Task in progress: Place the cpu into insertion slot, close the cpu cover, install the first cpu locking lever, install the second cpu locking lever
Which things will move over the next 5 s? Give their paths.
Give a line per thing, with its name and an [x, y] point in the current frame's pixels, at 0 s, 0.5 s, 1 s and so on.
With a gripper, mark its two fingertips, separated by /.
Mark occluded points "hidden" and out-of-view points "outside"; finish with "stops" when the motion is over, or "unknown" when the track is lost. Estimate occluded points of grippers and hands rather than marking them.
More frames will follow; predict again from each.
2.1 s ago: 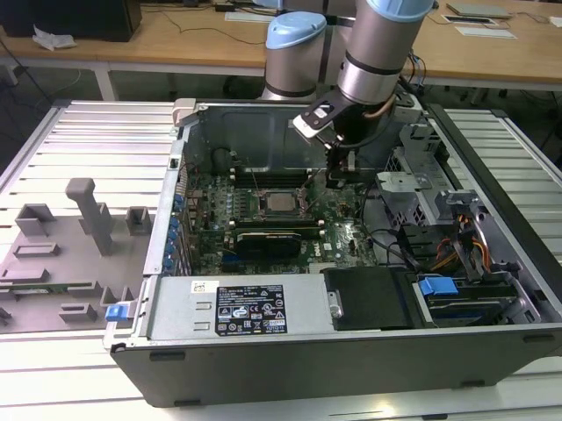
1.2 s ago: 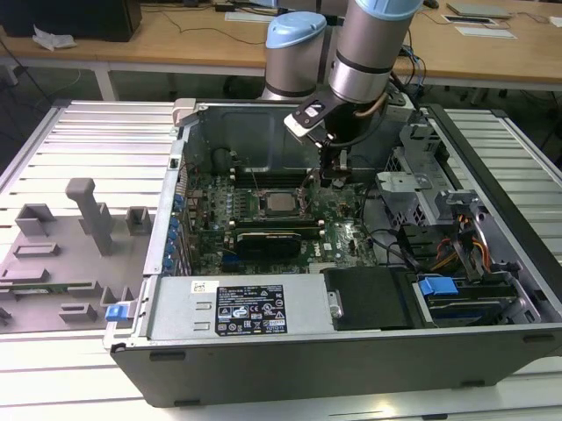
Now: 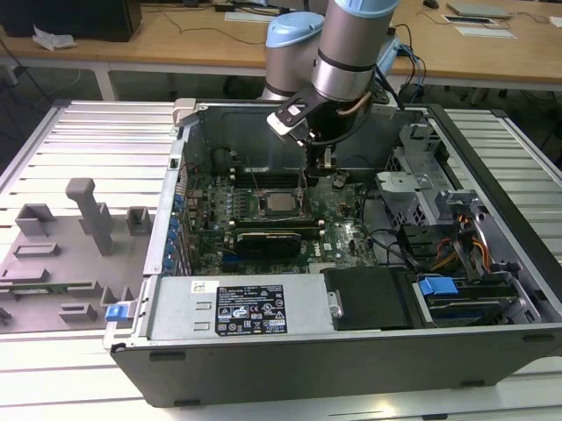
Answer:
metal CPU cover: [300, 186] [282, 202] stops
metal CPU locking lever: [299, 196] [283, 211] stops
gripper: [309, 185]/[309, 184] [307, 184]/[307, 184] [305, 185]/[305, 185] [301, 187]/[301, 187] [300, 189]/[300, 189] [293, 191]/[293, 191] [286, 192]/[286, 192] stops

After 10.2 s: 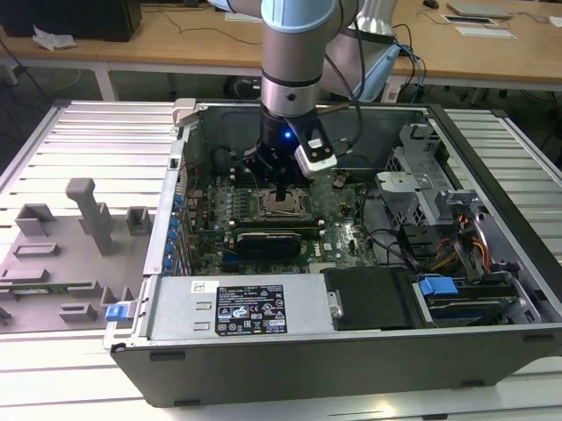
gripper: [281, 198]/[281, 198] [277, 200]/[277, 200] [274, 202]/[274, 202] [270, 203]/[269, 203] [269, 202]/[269, 202] [267, 203]/[267, 203] [267, 204]/[266, 204] [269, 204]/[268, 204] [269, 198]/[269, 198] [278, 198]/[278, 198] [284, 198]/[284, 198]

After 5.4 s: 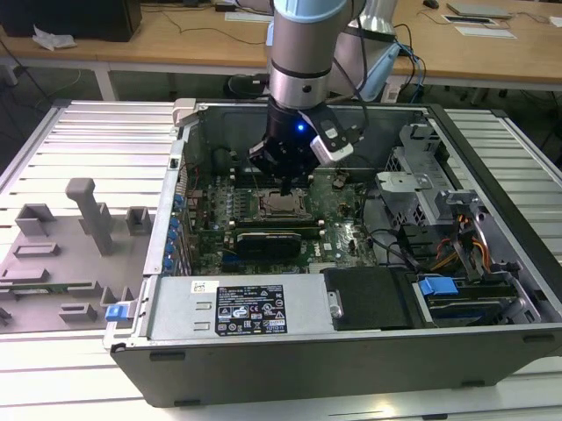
gripper: [285, 193]/[284, 193] [285, 187]/[285, 187] [286, 186]/[285, 186] [286, 186]/[285, 186] [286, 186]/[285, 186] [286, 186]/[285, 186] [286, 184]/[285, 184] [286, 181]/[286, 181] [285, 179]/[285, 179] [282, 178]/[281, 178] [282, 175]/[282, 175]

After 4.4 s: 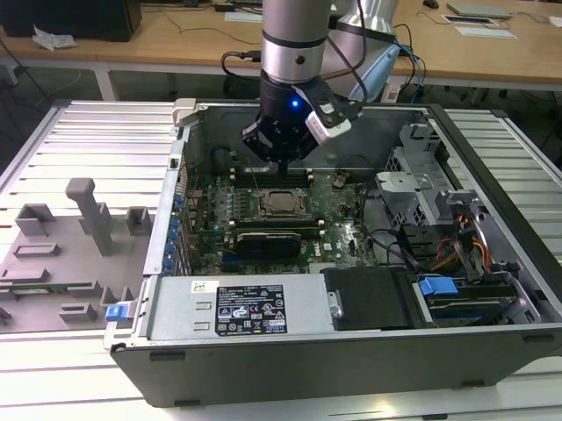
gripper: [282, 178]/[281, 178] [282, 175]/[282, 175] [279, 175]/[279, 175] [269, 175]/[268, 175] [258, 175]/[257, 175] [245, 174]/[245, 174] [242, 167]/[242, 167] [241, 161]/[241, 161] [241, 163]/[241, 163] [242, 165]/[241, 165] [247, 166]/[247, 166]

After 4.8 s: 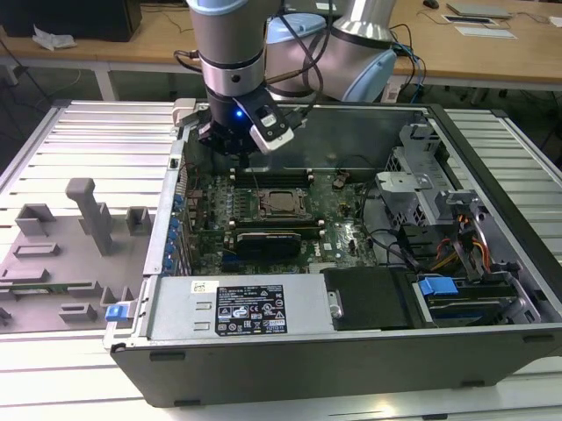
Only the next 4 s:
metal CPU locking lever: [254, 175] [258, 175] [267, 177] [278, 182] stops
gripper: [245, 166]/[244, 166] [253, 166]/[252, 166] [261, 168]/[261, 168] [266, 168]/[266, 168] [274, 169]/[273, 169] [277, 172]/[277, 172] [281, 176]/[280, 176] stops

